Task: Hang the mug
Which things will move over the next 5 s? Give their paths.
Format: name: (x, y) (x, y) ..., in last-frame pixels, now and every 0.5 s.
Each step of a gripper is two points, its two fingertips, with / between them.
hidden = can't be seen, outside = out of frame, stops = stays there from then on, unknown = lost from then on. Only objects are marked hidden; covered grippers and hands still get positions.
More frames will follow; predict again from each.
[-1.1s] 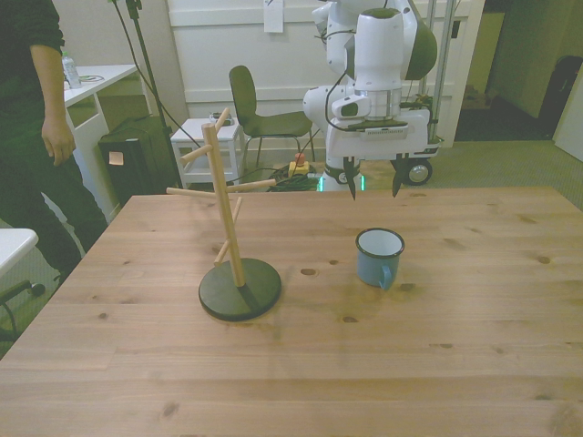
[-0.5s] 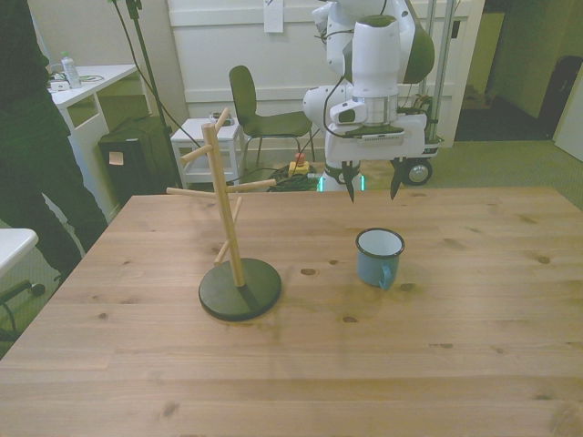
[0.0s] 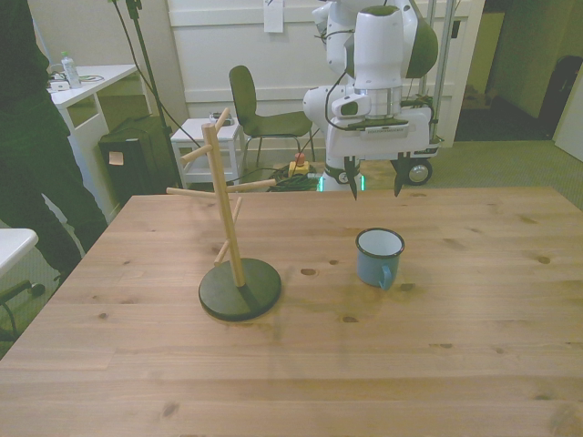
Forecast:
blue enamel mug: (379, 258) (379, 258) (379, 258) (379, 258) (379, 258) (379, 258) (379, 258) (385, 257) (388, 254) (383, 237) (367, 199)
gripper: (361, 193)/(398, 190) (388, 200)/(428, 196) (401, 213)/(444, 210) (400, 228)/(443, 227) (398, 245)/(441, 244) (401, 256)/(444, 256) (401, 257)/(442, 257) (407, 256)/(431, 257) (413, 256)/(417, 256) (413, 247)/(413, 247) (389, 198)/(389, 198)

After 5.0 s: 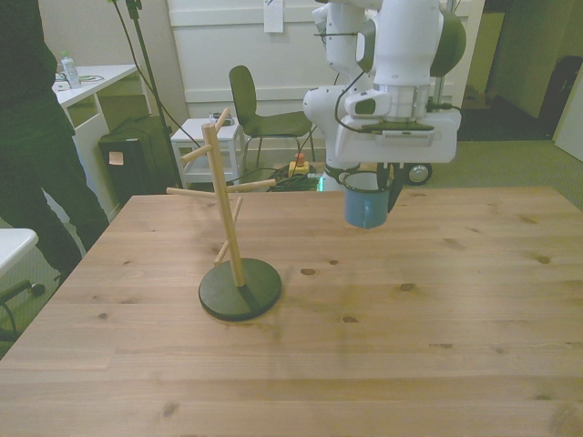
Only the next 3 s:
blue enamel mug: (367, 199) (322, 168) (291, 161) (276, 161) (256, 158) (249, 159) (255, 201)
gripper: (389, 198)/(389, 198) (355, 173)/(355, 173) (324, 164)/(324, 164) (311, 167)/(311, 167) (289, 163)/(289, 163) (283, 164)/(283, 164) (282, 162)/(282, 162)

